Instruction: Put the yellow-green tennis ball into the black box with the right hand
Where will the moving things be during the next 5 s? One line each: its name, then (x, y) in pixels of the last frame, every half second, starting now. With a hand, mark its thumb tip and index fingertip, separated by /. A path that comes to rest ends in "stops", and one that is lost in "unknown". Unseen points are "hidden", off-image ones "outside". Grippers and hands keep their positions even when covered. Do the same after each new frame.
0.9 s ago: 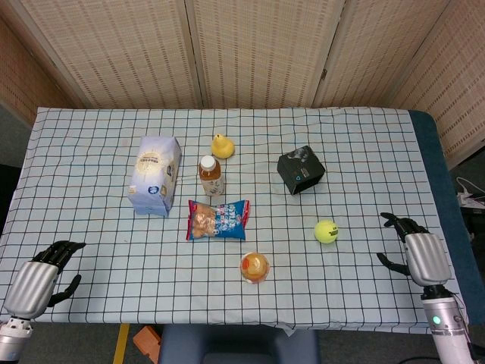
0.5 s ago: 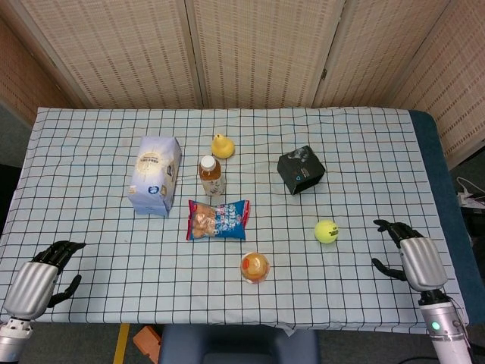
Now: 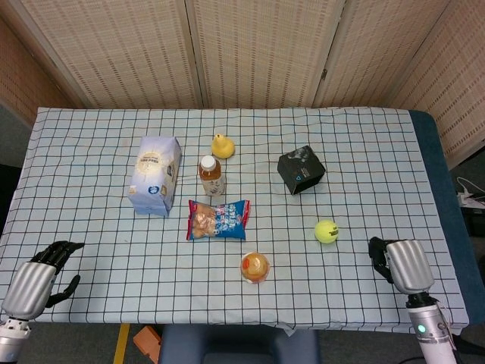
yellow-green tennis ball: (326, 231) (326, 231) (326, 231) (326, 231) (325, 221) (325, 211) (324, 205) (323, 198) (324, 193) (324, 189) (323, 186)
right robot hand: (372, 243)/(374, 244) (344, 249)/(348, 252) (324, 249)/(330, 253) (321, 240)/(327, 244) (322, 231)/(328, 235) (326, 222)/(331, 226) (326, 215)/(332, 219) (324, 209)/(330, 212) (320, 203)/(326, 207) (317, 196)/(323, 200) (311, 191)/(318, 196)

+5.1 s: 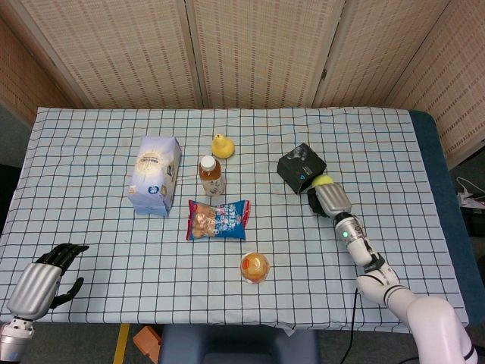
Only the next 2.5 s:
right robot hand: (310, 190)/(317, 195) (309, 190)/(316, 195) (317, 189)/(322, 192) (322, 204)/(319, 190) (320, 217)/(313, 184) (323, 220)/(314, 183)

